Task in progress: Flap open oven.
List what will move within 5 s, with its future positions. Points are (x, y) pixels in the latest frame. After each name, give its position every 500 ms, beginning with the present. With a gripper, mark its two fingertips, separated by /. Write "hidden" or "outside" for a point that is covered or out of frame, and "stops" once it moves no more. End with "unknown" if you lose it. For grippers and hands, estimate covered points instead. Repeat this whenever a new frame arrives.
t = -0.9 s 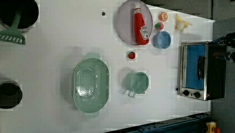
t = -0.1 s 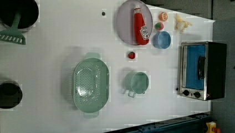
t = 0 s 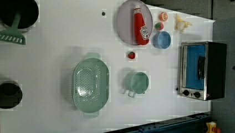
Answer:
blue oven door with black handle: (195, 68) (195, 68) (195, 68) (195, 68) (195, 68) (195, 68) (195, 68) (195, 68) (193, 68) (187, 67) (179, 67)
robot gripper: (233, 67)/(233, 69) (224, 71)/(225, 73) (220, 73)/(221, 76) (221, 71)/(222, 73) (215, 70)/(216, 72) (203, 71)/(204, 72) (201, 70)/(203, 71) (201, 69)/(202, 71) (195, 68)/(196, 69) (183, 67)/(184, 68) (169, 67)/(171, 68)

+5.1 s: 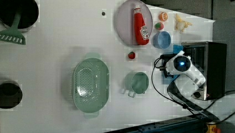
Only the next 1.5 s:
robot gripper: (165, 68)/(167, 69) (164, 68)/(165, 69) (164, 63)/(163, 66) (186, 57)/(185, 61)

